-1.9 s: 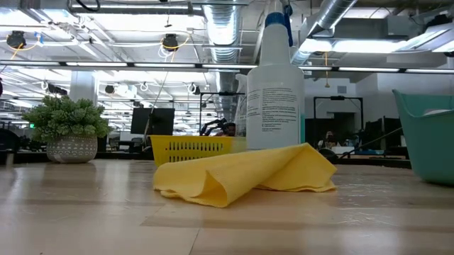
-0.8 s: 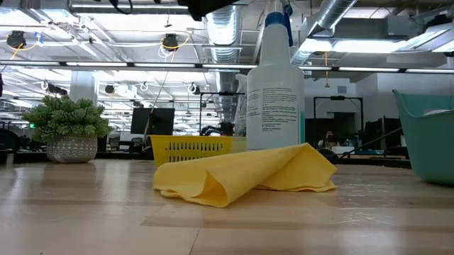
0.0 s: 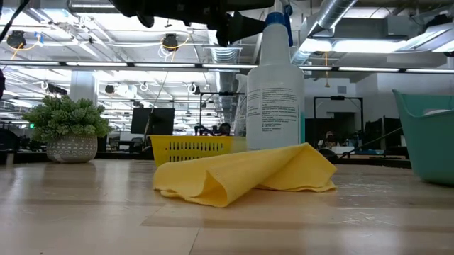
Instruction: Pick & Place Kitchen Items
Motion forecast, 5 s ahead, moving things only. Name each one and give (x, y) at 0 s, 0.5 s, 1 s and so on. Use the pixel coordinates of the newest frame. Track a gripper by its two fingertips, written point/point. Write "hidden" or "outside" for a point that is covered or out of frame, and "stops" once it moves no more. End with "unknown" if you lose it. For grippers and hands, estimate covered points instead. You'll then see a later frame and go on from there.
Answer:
white spray bottle with blue collar: (275, 88) (275, 88) (275, 88) (275, 88) (275, 88) (276, 85) (272, 70) (246, 45) (228, 57) (214, 72) (214, 97)
robot's left gripper: (269, 26)/(272, 5) (272, 30)/(276, 8) (286, 36)/(292, 15) (283, 34)/(288, 15) (283, 32)/(287, 20) (283, 31)/(286, 22) (280, 15)/(282, 6) outside (229, 16)/(234, 11) (217, 36)/(221, 33) (217, 62)/(222, 60)

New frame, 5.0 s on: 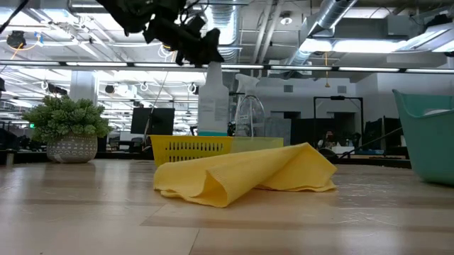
white spray bottle with blue collar: (214, 97) (216, 108) (216, 112) stops
robot's left gripper: (217, 62)/(222, 60) (217, 75)/(223, 73) (217, 80)/(223, 78) (217, 82)/(223, 80) (213, 86)/(222, 83) (211, 89)/(223, 86) (203, 86)/(216, 83) (192, 81)/(204, 77) (179, 62)/(182, 50) (170, 2)/outside outside

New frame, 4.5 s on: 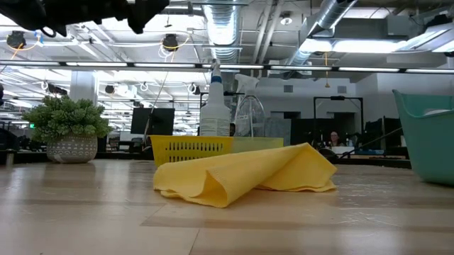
robot's left gripper: (170, 2)/outside outside outside outside outside stops
robot's right gripper: (337, 1)/(346, 1) outside outside outside/(337, 1) outside/(333, 0) (314, 9)/(310, 12) (309, 29)/(294, 29) (292, 33)/(283, 31) (292, 38)/(284, 36) (285, 63)/(278, 58) (282, 117)/(273, 105)

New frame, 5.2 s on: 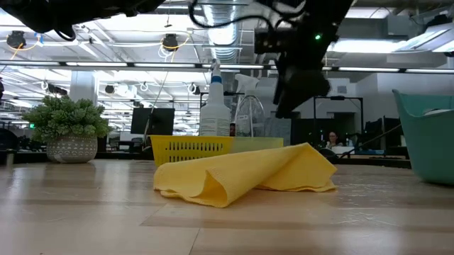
robot's right gripper: (276, 116)/(274, 104) (287, 141)/(292, 129) (283, 143)/(288, 133) (278, 144)/(284, 135) (279, 148)/(284, 140) (281, 150)/(287, 142) (283, 152)/(287, 146) (277, 148)/(284, 141) (279, 155)/(287, 148) (282, 154)/(288, 149) (280, 140)/(275, 132)

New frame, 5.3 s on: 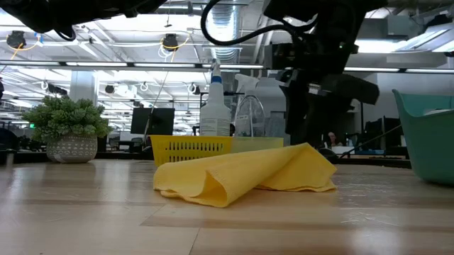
white Clear shampoo bottle: hidden hidden hidden hidden hidden hidden hidden hidden hidden (304, 157) (301, 137)
robot's right gripper: (302, 143)/(287, 133) (303, 142)/(278, 129) (299, 141)/(268, 125) (300, 151)/(269, 136) (300, 153)/(269, 140) (300, 160)/(268, 147) (299, 165)/(269, 152) (304, 185)/(272, 174) (301, 183)/(279, 175) (300, 180)/(284, 175) (290, 167)/(276, 163)

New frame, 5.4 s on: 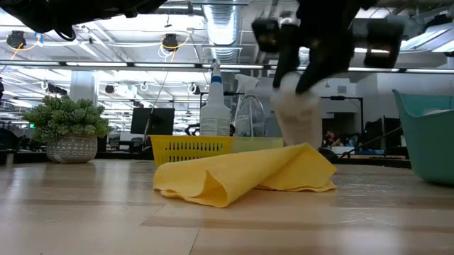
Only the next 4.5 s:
white Clear shampoo bottle: (299, 122) (299, 62) (290, 79) (295, 90) (300, 102) (304, 111) (305, 117) (305, 119) stops
robot's right gripper: (292, 91)/(277, 87) outside (270, 16)/(261, 22) (279, 23)/(270, 27) (298, 39)/(289, 44) (298, 50)/(290, 55) (294, 63)/(286, 68) (297, 68)/(287, 74) (296, 58)/(284, 67) (311, 0)/(295, 18)

